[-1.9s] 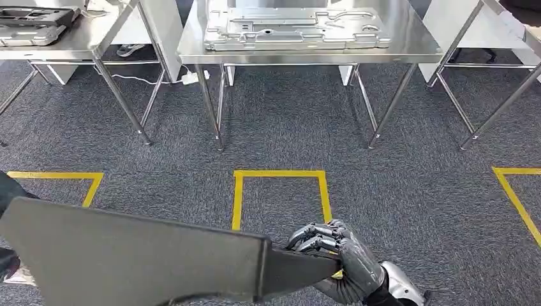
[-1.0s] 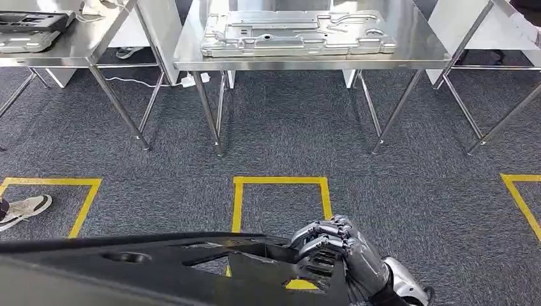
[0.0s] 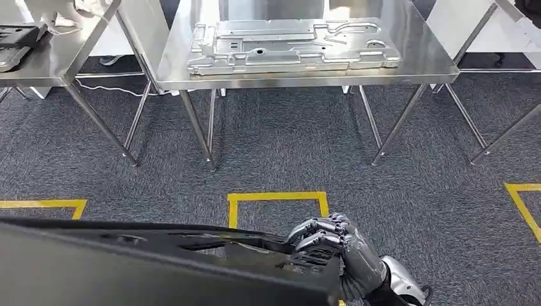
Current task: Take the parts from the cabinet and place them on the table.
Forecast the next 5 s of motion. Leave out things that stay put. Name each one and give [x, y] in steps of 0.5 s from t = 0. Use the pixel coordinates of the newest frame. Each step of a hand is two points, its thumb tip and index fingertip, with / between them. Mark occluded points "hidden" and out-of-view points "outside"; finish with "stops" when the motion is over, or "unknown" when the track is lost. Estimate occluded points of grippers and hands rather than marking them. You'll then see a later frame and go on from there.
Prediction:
black plastic panel: [178, 277] [182, 271] [179, 264] [182, 252] [183, 270] [186, 281] [190, 281] [216, 267] [203, 259] [199, 263] [226, 186]
right robot hand: [304, 272]/[295, 250] [305, 271]/[297, 248] [306, 271]/[298, 247] [306, 267]/[298, 244] [305, 266]/[297, 244] [306, 264]/[297, 243] [308, 261]/[298, 241] [314, 256]/[306, 234] [320, 252]/[311, 228] [322, 247]/[314, 223] [344, 215]/[340, 192]

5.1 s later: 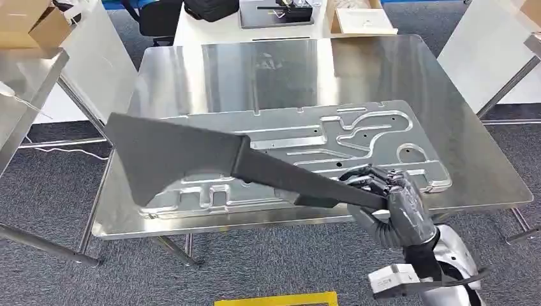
black plastic panel: [232, 167] [342, 109] [330, 136] [328, 149] [327, 162] [325, 172] [325, 172] [325, 172] [324, 172] [323, 171] [314, 165]
right robot hand: [349, 207]/[347, 184] [382, 149]/[380, 121] [353, 153]/[347, 134] [353, 173]/[348, 145] [353, 193]/[348, 157] [351, 210]/[348, 166] [340, 214]/[344, 165] [351, 200]/[357, 144] [401, 208]/[422, 145] [452, 217]/[487, 146] [499, 224]/[538, 183]

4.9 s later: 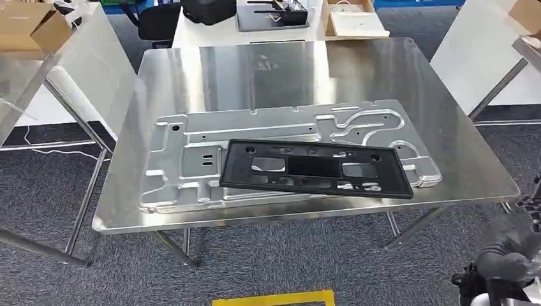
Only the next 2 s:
black plastic panel: [315, 168] [310, 154] [313, 134] [307, 116] [302, 99]
right robot hand: [493, 220]/[538, 176] [522, 242]/[540, 211] [495, 252]/[510, 199] outside outside

